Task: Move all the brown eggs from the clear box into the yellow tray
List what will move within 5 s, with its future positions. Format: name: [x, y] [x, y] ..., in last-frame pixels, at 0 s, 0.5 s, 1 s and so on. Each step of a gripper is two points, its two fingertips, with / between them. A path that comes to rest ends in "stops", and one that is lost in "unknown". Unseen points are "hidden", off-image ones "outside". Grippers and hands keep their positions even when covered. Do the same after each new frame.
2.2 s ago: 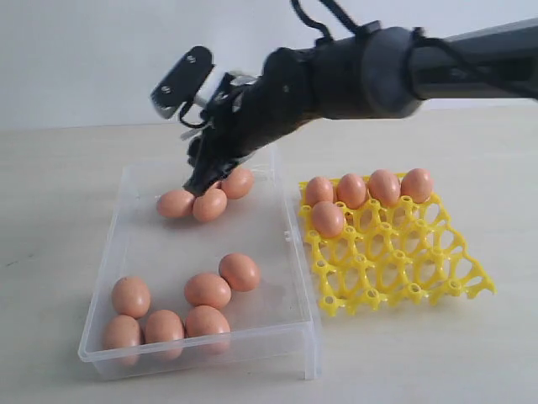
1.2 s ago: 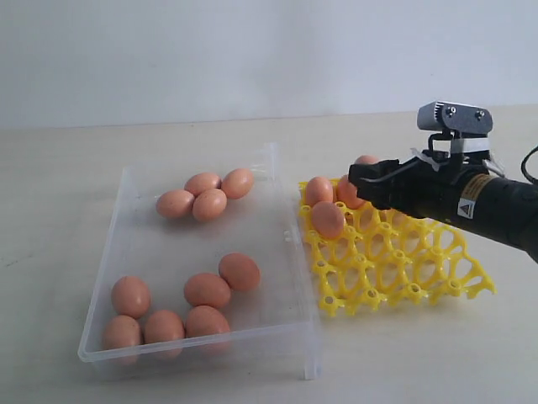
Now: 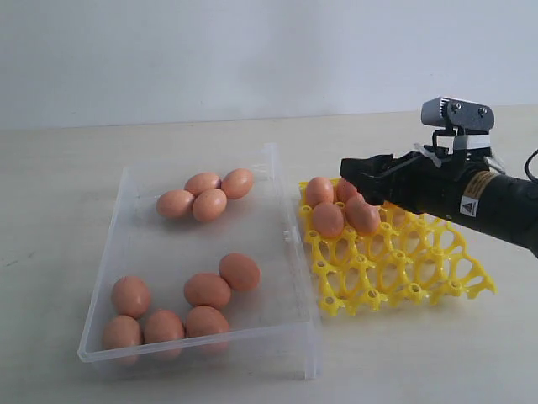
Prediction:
brown egg: [362, 214] [362, 214] [362, 214] [364, 214] [364, 214] [365, 214] [358, 177] [349, 185] [350, 195] [357, 196] [357, 202]
robot's right gripper: [342, 167]/[379, 167] [314, 166]/[330, 164] [392, 182]/[414, 179] [352, 212]/[392, 204] [343, 207]/[386, 195] [344, 211]/[376, 203] [334, 153]/[367, 146] [327, 185]/[360, 176] [331, 182]/[363, 168] [335, 183]/[366, 170] [335, 191]/[365, 177]

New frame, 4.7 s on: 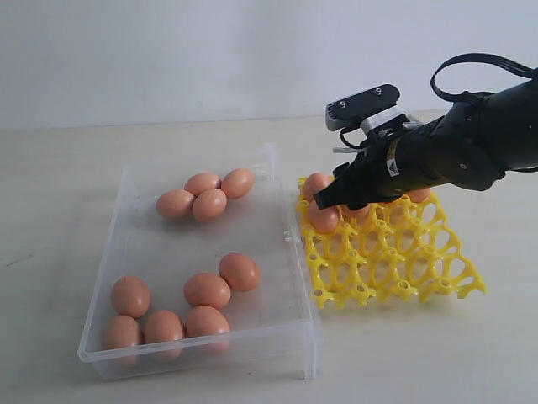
brown egg: [356, 202] [358, 205] [360, 212] [359, 211] [359, 211] [359, 211] [361, 211] stops
brown egg: [324, 215] [324, 215] [324, 215] [324, 215] [324, 215] [324, 215] [328, 212] [333, 207] [336, 214] stops
robot's right gripper: [335, 191]/[365, 178] [338, 191]/[367, 176] [333, 200]/[372, 181] [333, 169]/[376, 155] [303, 204]/[345, 193] [306, 211]/[344, 196] [313, 220]/[341, 205] [319, 212]/[347, 195] [323, 223]/[348, 203] [325, 224]/[349, 201] [332, 195]/[353, 175]

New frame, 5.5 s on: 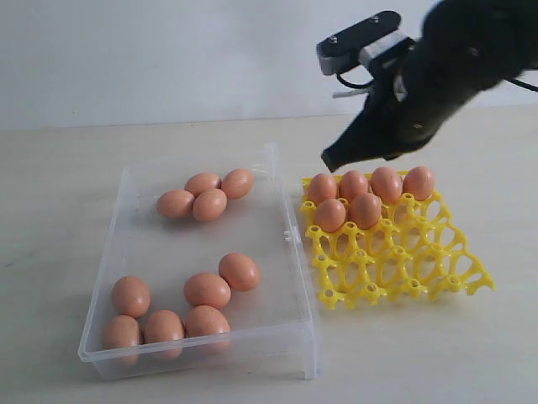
brown egg: [386, 184] [386, 184] [386, 184] [385, 183] [382, 181] [379, 176] [373, 163] [373, 163] [373, 163] [378, 173] [380, 183]
robot's right gripper: [371, 148]/[371, 147] [391, 165]/[391, 165] [375, 161]/[402, 145] [372, 180]/[404, 164] [370, 187]/[399, 174] [360, 169]/[389, 156] [356, 161]/[387, 150] [357, 166]/[387, 154] [359, 159]/[389, 145] [362, 173]/[391, 159] [361, 176]/[394, 160]

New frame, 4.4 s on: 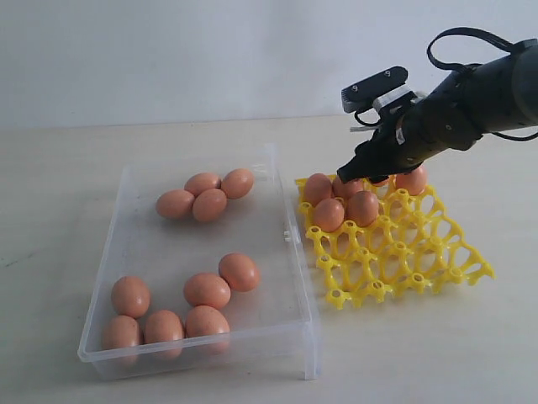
brown egg: [377, 171] [380, 181] stops
brown egg: [240, 272] [240, 272] [240, 272] [240, 272] [240, 271] [244, 266] [249, 251] hidden hidden [395, 200] [394, 203]
robot's right gripper: [362, 170]/[391, 156] [360, 176]/[392, 160] [348, 117]/[349, 117] [223, 212]/[236, 202] [224, 260]/[253, 235] [222, 276]/[249, 250] [206, 219]/[230, 195] [340, 147]/[375, 133] [388, 149]/[423, 145] [377, 171]/[409, 168] [373, 176]/[408, 173]

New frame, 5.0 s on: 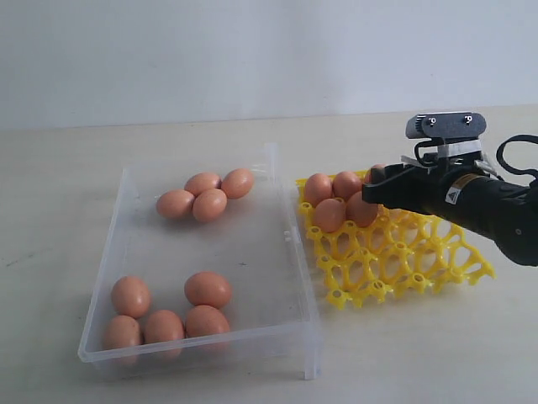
brown egg: [208, 290] [208, 290] [208, 290] [208, 290] [214, 288] [211, 238] [277, 174] [373, 167] [414, 173] [419, 187] [424, 197]
robot's right gripper: [373, 176]/[408, 173] [396, 128]/[401, 126] [252, 189]/[256, 186] [178, 284]/[211, 247] [187, 296]/[215, 259] [190, 260]/[214, 234] [286, 151]/[313, 132] [374, 146]/[405, 136] [403, 146]/[435, 141] [399, 164]/[430, 158] [406, 167]/[430, 162]

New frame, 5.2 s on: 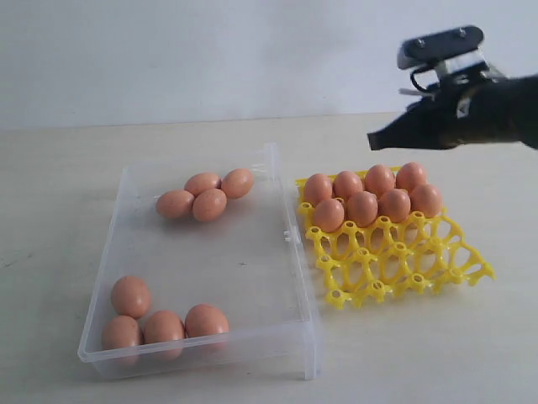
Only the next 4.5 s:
brown egg: [131, 297] [131, 297] [131, 297] [133, 297] [135, 296] hidden [349, 175] [338, 209] [339, 216] [339, 233]
robot's right gripper: [399, 123]/[400, 123] [217, 178]/[219, 176] [118, 294]/[163, 270] [111, 307]/[154, 282] [122, 297]/[155, 275] [200, 184]/[232, 164] [327, 192]/[360, 173] [320, 225]/[351, 206] [319, 237]/[348, 215] [320, 246]/[359, 211]

